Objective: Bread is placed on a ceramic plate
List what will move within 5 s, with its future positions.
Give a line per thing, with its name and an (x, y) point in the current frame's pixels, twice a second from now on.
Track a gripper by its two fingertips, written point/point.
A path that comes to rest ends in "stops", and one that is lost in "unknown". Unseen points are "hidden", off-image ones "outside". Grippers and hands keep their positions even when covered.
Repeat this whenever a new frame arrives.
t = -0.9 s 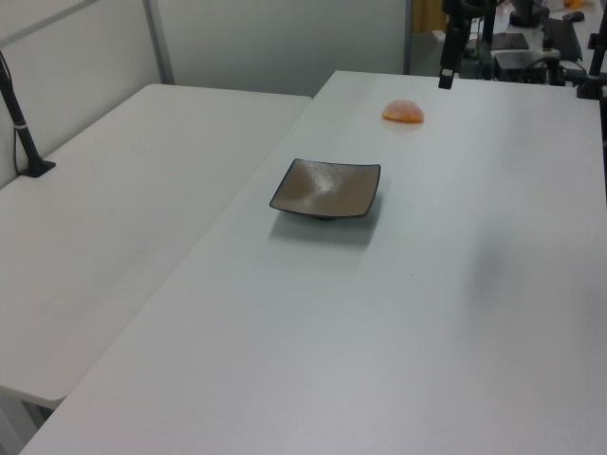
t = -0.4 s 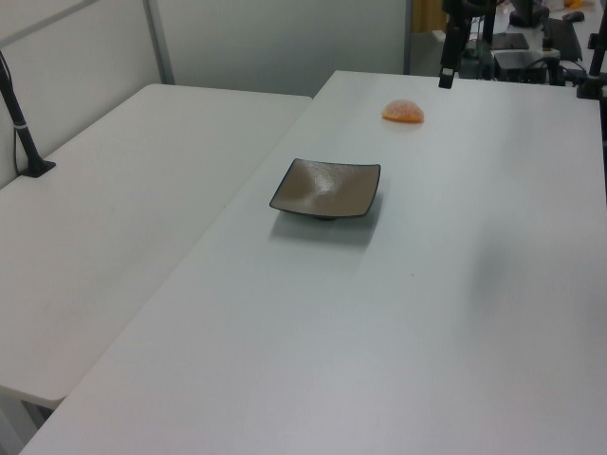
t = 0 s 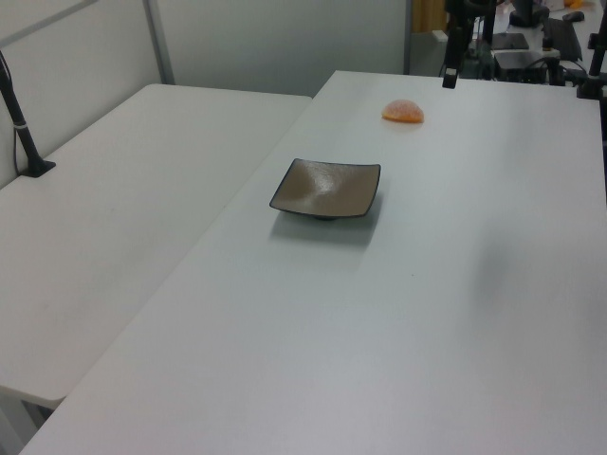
orange bread roll: (403, 112) (403, 112) (403, 112) (403, 112) (403, 112) (403, 112) (403, 112) (403, 112) (402, 111) (397, 98) (384, 64)
gripper: (455, 71)/(449, 86) (462, 67)/(472, 82) (470, 68)/(479, 84) (456, 58)/(458, 76) (435, 42)/(430, 62) (426, 51)/(417, 72) (415, 74)/(403, 94) (416, 91)/(403, 112) (412, 105)/(404, 118) (407, 102)/(404, 106) (390, 63)/(387, 67)

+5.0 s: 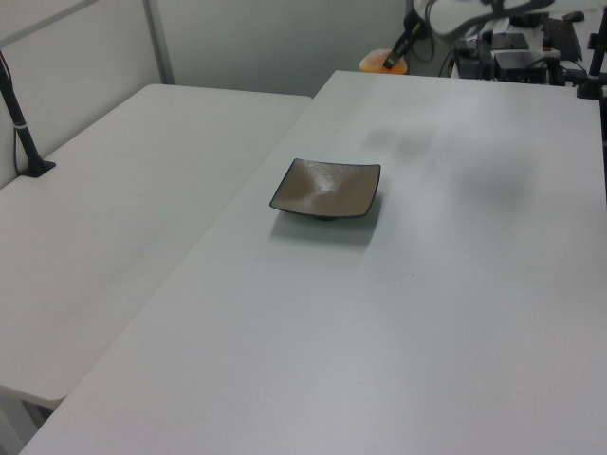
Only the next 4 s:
orange bread roll: (383, 63) (376, 56) (351, 97) (330, 145) (324, 177) (323, 187) stops
gripper: (390, 61)/(388, 65) (383, 54)/(380, 57) (359, 94)/(356, 97) (335, 143)/(332, 147) (331, 179)/(328, 185) (334, 177)/(325, 193) (354, 125)/(337, 146) (426, 54)/(403, 68) (467, 48)/(446, 60)

